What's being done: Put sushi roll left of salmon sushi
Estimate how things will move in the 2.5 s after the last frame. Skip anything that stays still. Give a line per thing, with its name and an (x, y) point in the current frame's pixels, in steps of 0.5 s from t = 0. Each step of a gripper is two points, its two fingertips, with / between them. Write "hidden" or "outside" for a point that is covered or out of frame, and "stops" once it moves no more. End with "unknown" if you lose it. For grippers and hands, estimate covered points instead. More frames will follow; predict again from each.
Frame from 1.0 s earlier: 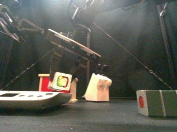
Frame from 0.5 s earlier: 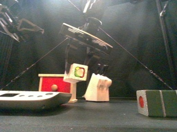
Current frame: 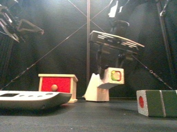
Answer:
white sushi roll: (111, 78) (124, 88) (125, 94) (126, 100) (127, 100) (129, 100)
right gripper: (101, 79)/(118, 79) (114, 90)/(130, 89) (113, 93)/(131, 93) (111, 94)/(133, 95) (113, 96)/(133, 97) (115, 99)/(134, 99)

